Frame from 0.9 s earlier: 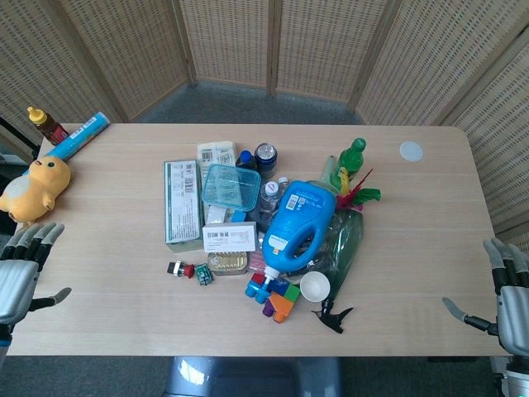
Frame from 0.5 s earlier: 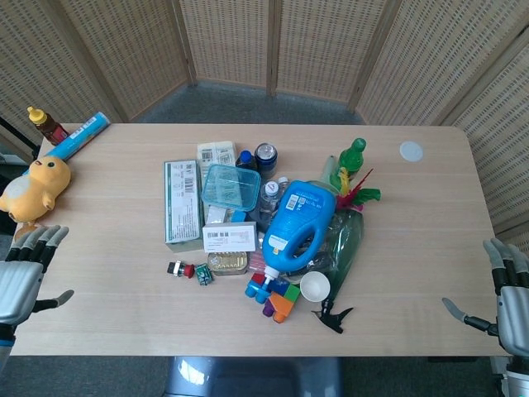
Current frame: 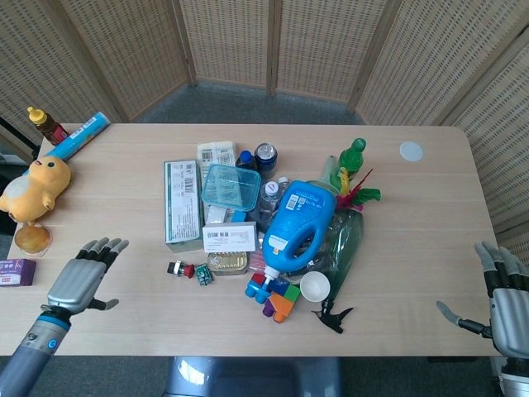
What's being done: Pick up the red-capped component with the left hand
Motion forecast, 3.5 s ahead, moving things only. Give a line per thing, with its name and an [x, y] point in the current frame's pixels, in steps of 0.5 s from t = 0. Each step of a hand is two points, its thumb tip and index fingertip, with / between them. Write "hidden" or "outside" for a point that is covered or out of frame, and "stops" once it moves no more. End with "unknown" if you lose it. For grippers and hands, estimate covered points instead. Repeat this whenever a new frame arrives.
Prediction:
red-capped push button component: [181, 270] [181, 270] [181, 270] [181, 270] [179, 273] [174, 275] [168, 262] [164, 247]
left hand: [118, 301]/[127, 241] [155, 309]/[176, 254] [166, 303]/[184, 250] [173, 297]/[185, 245] [175, 293]/[181, 250] [174, 289]/[180, 261] [171, 276]/[174, 253] [166, 262]/[169, 237]

